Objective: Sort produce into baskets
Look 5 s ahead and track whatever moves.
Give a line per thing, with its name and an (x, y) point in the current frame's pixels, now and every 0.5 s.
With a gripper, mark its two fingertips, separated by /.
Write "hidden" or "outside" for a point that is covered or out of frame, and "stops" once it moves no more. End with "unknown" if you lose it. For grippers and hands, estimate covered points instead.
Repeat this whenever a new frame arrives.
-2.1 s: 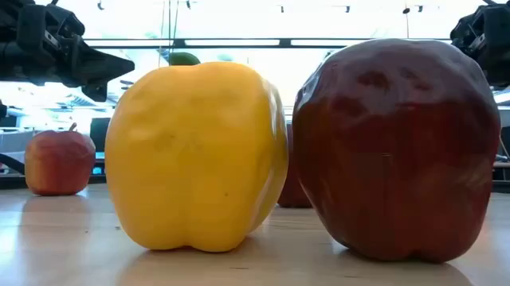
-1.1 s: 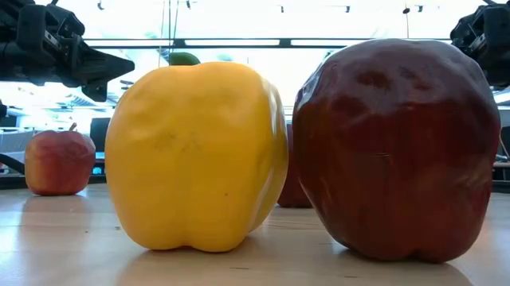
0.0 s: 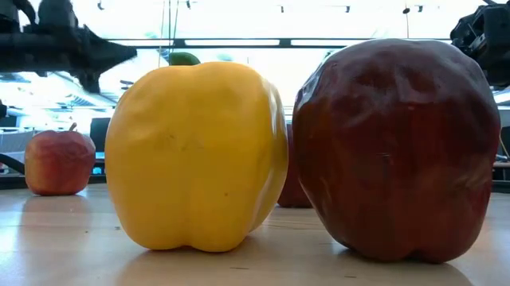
robot's left gripper: (137, 57)/(137, 56) (137, 59)/(137, 58) (156, 27)/(155, 23) (192, 15)/outside (202, 50)/(202, 36) (205, 65)/(207, 53) (205, 66)/(207, 52) (205, 66)/(207, 52) (204, 68)/(207, 53) (200, 68)/(203, 53) (182, 52)/(178, 29)
robot's right gripper: (398, 72)/(397, 74) (401, 41)/(400, 44) (383, 3)/(381, 18) (423, 50)/(417, 62) (437, 110)/(428, 117) (421, 133)/(415, 137) (392, 105)/(391, 106) (319, 109)/(319, 109) (297, 113)/(297, 113) (298, 142)/(301, 142) (288, 95)/(294, 100)

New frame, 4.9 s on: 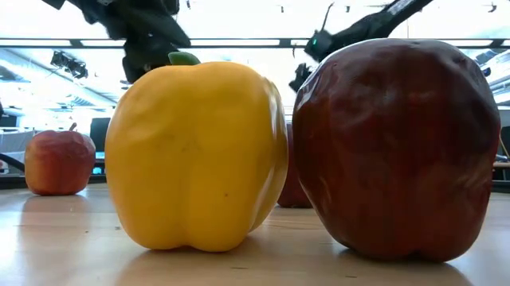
yellow bell pepper with green stem: (196, 156) (196, 156) (196, 156) (196, 156) (196, 156) (201, 155) (208, 154) (208, 154) (208, 154) (208, 154) (215, 155)
dark red apple: (396, 149) (396, 149) (396, 149) (396, 149) (396, 149) (401, 148) (407, 148) stops
robot's left gripper: (189, 62)/(187, 43) (149, 51)/(142, 16) outside (143, 101)/(108, 73) (132, 104)/(68, 54) (152, 156)/(73, 96) (159, 189)/(78, 142) (158, 191)/(85, 139) (161, 190)/(91, 140) (162, 190)/(93, 145) (168, 188)/(103, 149)
robot's right gripper: (292, 115)/(299, 117) (286, 43)/(287, 57) outside/(298, 19) outside outside/(216, 35) (217, 5)/(229, 80) outside/(209, 66) (234, 14)/(244, 87) outside/(246, 56) outside/(240, 59) outside/(234, 74)

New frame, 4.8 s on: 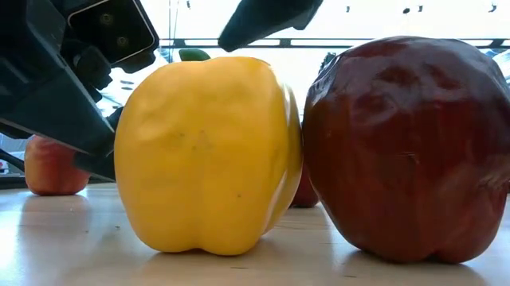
yellow bell pepper with green stem: (208, 154) (226, 158) (245, 161) (265, 163) (279, 120) (294, 67) hidden hidden hidden hidden hidden
robot's left gripper: (168, 189)/(104, 147) (172, 189)/(111, 151) (186, 183)/(151, 151) (220, 171)/(216, 139) (205, 172)/(198, 96) (228, 125)/(236, 54) (271, 51)/(276, 7) (270, 70)/(277, 42) (268, 82)/(272, 57) (261, 68)/(259, 39) (267, 35)/(263, 10)
robot's right gripper: outside/(227, 54) (224, 4)/(218, 82) (231, 81)/(227, 122) (265, 137)/(253, 153) (263, 98)/(263, 128) (280, 8)/(286, 39) (314, 90)/(328, 93) (324, 148)/(338, 145) (319, 132)/(338, 135) (305, 62)/(320, 83) (297, 13)/(303, 38)

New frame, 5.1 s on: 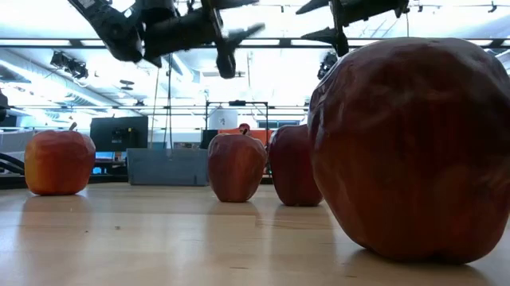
dark red apple: (300, 164) (300, 164) (300, 164) (300, 164) (300, 164) (300, 164) (300, 164) (300, 164) (300, 164) (293, 164) (280, 164)
robot's left gripper: (264, 23)/(259, 0) (233, 7)/outside (214, 38)/(215, 30) (199, 93)/(203, 84) (221, 108)/(227, 99) (223, 104)/(230, 93) (229, 98)/(236, 85) (229, 98)/(236, 85) (199, 123)/(205, 114) (189, 125)/(189, 114) (182, 127)/(180, 117)
robot's right gripper: (296, 12)/(301, 36) (356, 74)/(361, 87) (395, 102)/(406, 116) (388, 147)/(410, 158) (398, 154)/(412, 161) (423, 75)/(432, 89) outside outside (474, 41)/outside (305, 100)/(342, 135) (269, 130)/(304, 158)

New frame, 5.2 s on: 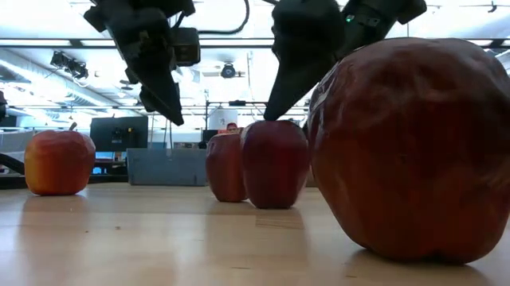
dark red apple: (412, 149) (412, 149) (412, 149) (412, 149) (412, 149) (412, 149) (412, 149) (412, 149) (408, 149) (390, 149) (394, 62)
dark red apple: (276, 164) (279, 164) (283, 164) (320, 87) hidden hidden hidden hidden hidden hidden hidden
robot's left gripper: (181, 123)/(178, 111) (198, 92)/(191, 76) (192, 89)/(187, 71) (189, 96)/(186, 81) (195, 96)/(193, 87) (196, 95)/(195, 87) (195, 95)/(194, 85) (214, 31)/(201, 3) (244, 62)/(229, 27) (274, 97)/(270, 68) (269, 74)/(276, 49)
robot's right gripper: (267, 120)/(293, 149) (295, 119)/(283, 137) (275, 143)/(263, 154) (302, 77)/(296, 112) outside outside outside outside/(449, 38) outside/(332, 60) (438, 90)/(330, 139) (389, 30)/(346, 90)

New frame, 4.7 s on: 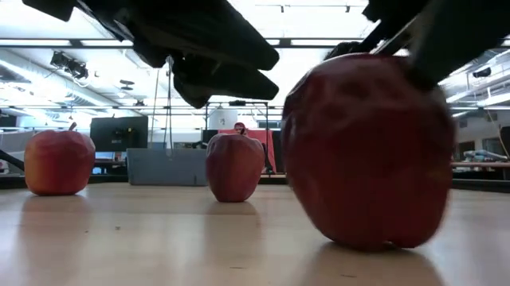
dark red apple: (367, 150) (411, 4) hidden hidden hidden hidden hidden hidden hidden hidden hidden
red apple with stem: (235, 167) (235, 167) (235, 167) (235, 167) (235, 167) (235, 167) (240, 163) (281, 107) (342, 17) hidden hidden
robot's left gripper: (277, 93)/(278, 65) (256, 63)/(263, 42) (255, 47)/(263, 26) (244, 67)/(250, 49) (231, 86)/(236, 68) (229, 106)/(232, 89) (236, 150)/(231, 146) (253, 145)/(255, 138) (333, 19)/outside outside outside
robot's right gripper: (392, 94)/(323, 139) outside/(390, 20) outside outside outside outside outside outside outside outside outside

